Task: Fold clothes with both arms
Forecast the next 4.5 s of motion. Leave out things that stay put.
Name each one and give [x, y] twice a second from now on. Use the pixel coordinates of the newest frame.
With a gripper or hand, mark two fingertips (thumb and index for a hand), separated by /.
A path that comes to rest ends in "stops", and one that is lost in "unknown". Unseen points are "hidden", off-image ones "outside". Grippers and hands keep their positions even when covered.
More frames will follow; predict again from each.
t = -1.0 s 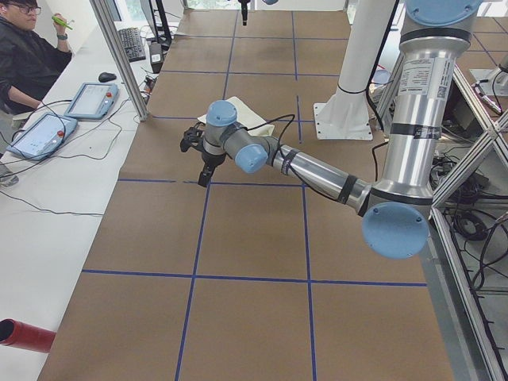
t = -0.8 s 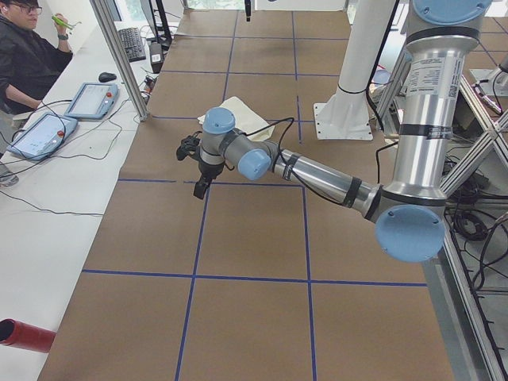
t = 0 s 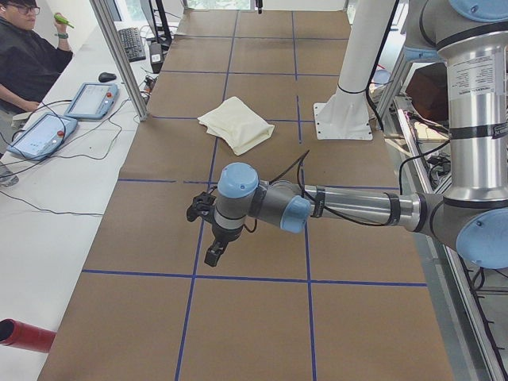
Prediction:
green handheld tool: [63, 21] [57, 19] [51, 16] stops
dark smartphone: hidden hidden hidden hidden hidden hidden [46, 76] [60, 77] [75, 77] [85, 78]
hand on the left: [39, 104]/[39, 108] [39, 105]/[40, 109] [40, 106]/[41, 110] [39, 107]/[40, 110] [41, 96]/[42, 99] [43, 85]/[44, 89] [44, 74]/[46, 78] [57, 76]/[59, 80] [70, 77]/[73, 81] [79, 79]/[83, 83]
hand on the right: [57, 18]/[63, 17] [51, 16]/[56, 15] [44, 14]/[50, 12] stops
robot's left gripper: [214, 263]/[229, 240] [220, 286]/[232, 261] [220, 286]/[231, 260] [220, 279]/[231, 253] [221, 277]/[231, 250] [222, 275]/[231, 249] [223, 274]/[228, 247] stops
robot's right gripper: [262, 15]/[259, 8] [258, 15]/[256, 9] [257, 12]/[257, 6] [259, 11]/[258, 5] [256, 7]/[257, 1] stops

